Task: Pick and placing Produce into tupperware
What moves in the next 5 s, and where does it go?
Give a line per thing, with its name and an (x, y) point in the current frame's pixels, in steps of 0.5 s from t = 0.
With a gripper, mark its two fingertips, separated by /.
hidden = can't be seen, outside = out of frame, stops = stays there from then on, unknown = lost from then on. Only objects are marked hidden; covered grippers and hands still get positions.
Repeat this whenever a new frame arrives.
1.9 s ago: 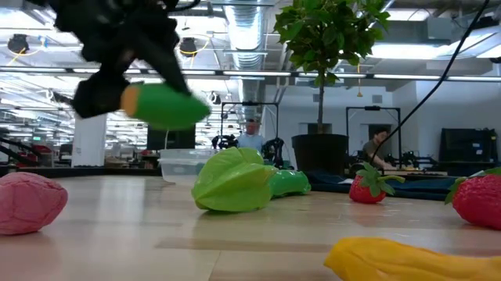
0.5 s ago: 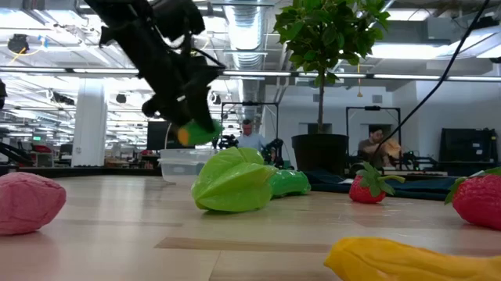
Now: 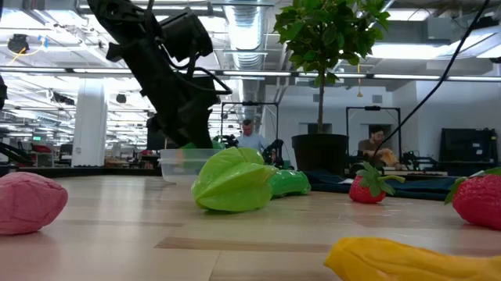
green toy vegetable with orange end: (200, 154) (200, 154) (200, 158) (199, 163) (199, 168) stops
robot's left gripper: (199, 155)/(211, 154) (198, 155)/(210, 155) (198, 155)/(210, 155) (198, 155)/(211, 155) (220, 136)/(233, 130) (245, 83)/(251, 53) (218, 74)/(218, 37) (134, 63)/(111, 36) (128, 31)/(107, 11) (122, 19)/outside (112, 21)/outside
robot's right gripper: outside outside outside outside outside outside outside outside outside outside (383, 57)/(399, 67)

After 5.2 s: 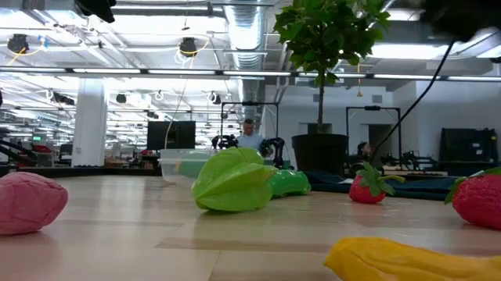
robot's left gripper: (112, 21)/outside (120, 24)/(106, 5) (121, 25)/(109, 8) (122, 25)/(110, 8) (121, 25)/(111, 8) (121, 25)/(111, 8) (121, 25)/(111, 8) (121, 25)/(111, 7) (122, 26)/(112, 8) (124, 24)/(116, 7) (125, 23)/(116, 6)

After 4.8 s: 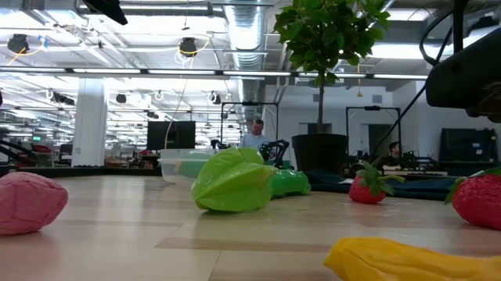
yellow toy squash: hidden (493, 119) (413, 58) (328, 48) (277, 50) (239, 69) (214, 97) (222, 116) (225, 131) (224, 137) hidden
robot's left gripper: (125, 23)/(116, 6) (125, 24)/(116, 6) (125, 24)/(116, 6) (124, 26)/(116, 10) (119, 30)/(112, 14) (120, 30)/(114, 15) (119, 30)/(115, 14) (120, 30)/(117, 15) stops
robot's right gripper: outside outside (384, 60)/(414, 79) (306, 53)/(326, 73) (253, 50)/(267, 68) (241, 59)/(254, 75) (204, 104)/(218, 119) (213, 118)/(225, 130) (218, 128)/(232, 139) stops

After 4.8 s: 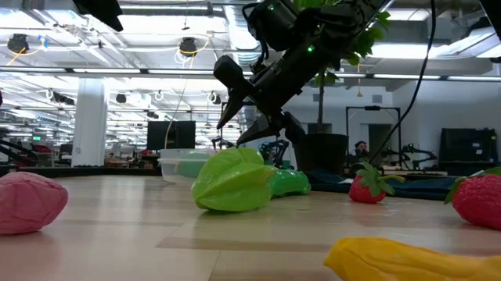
robot's left gripper: (121, 30)/(119, 16) (123, 29)/(121, 15) (133, 26)/(132, 9) (85, 61)/(68, 31) outside outside outside outside outside outside outside
robot's right gripper: (218, 129)/(235, 142) (210, 114)/(228, 131) (238, 59)/(254, 80) (297, 6)/(309, 39) outside/(397, 38) (492, 24)/(486, 56) outside outside outside outside/(497, 62) (497, 37)/(490, 62)

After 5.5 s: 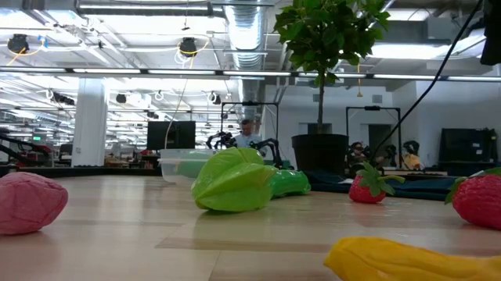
dark green toy pepper: hidden hidden hidden hidden (59, 116) (107, 108) (156, 99) (193, 99) (217, 106) (233, 111) (236, 125)
robot's left gripper: outside outside outside outside (97, 136)/(57, 135) (122, 136)/(94, 135) (157, 111)/(143, 113) (193, 102)/(191, 110) (216, 108)/(218, 113) (232, 111)/(238, 114) (234, 136)/(240, 139)
robot's right gripper: (496, 37)/(491, 62) (496, 36)/(491, 62) (496, 32)/(490, 59) (494, 30)/(489, 58) (486, 30)/(482, 57) outside/(499, 51) outside outside/(498, 50) (499, 17)/(490, 47) (473, 15)/(469, 44) (455, 12)/(456, 40)

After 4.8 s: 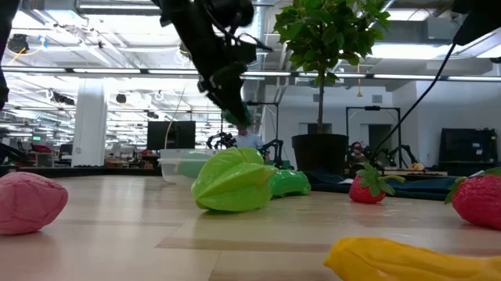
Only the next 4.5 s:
dark green toy pepper: (236, 115) (236, 140) hidden hidden hidden hidden hidden hidden hidden hidden
robot's left gripper: (235, 118)/(242, 120) (234, 140)/(239, 144) (229, 142)/(234, 146) (203, 143)/(204, 144) (174, 91)/(171, 83) (136, 33)/(128, 23) (118, 16)/(114, 11) (116, 7)/outside (116, 7)/outside (117, 6)/outside
robot's right gripper: (460, 13)/(460, 42) (455, 11)/(456, 40) (447, 15)/(449, 42) (453, 14)/(454, 42) (456, 17)/(456, 45) (476, 87)/(492, 116) (458, 145)/(490, 173) (457, 151)/(485, 175) (463, 172)/(490, 196) (471, 200)/(499, 223)

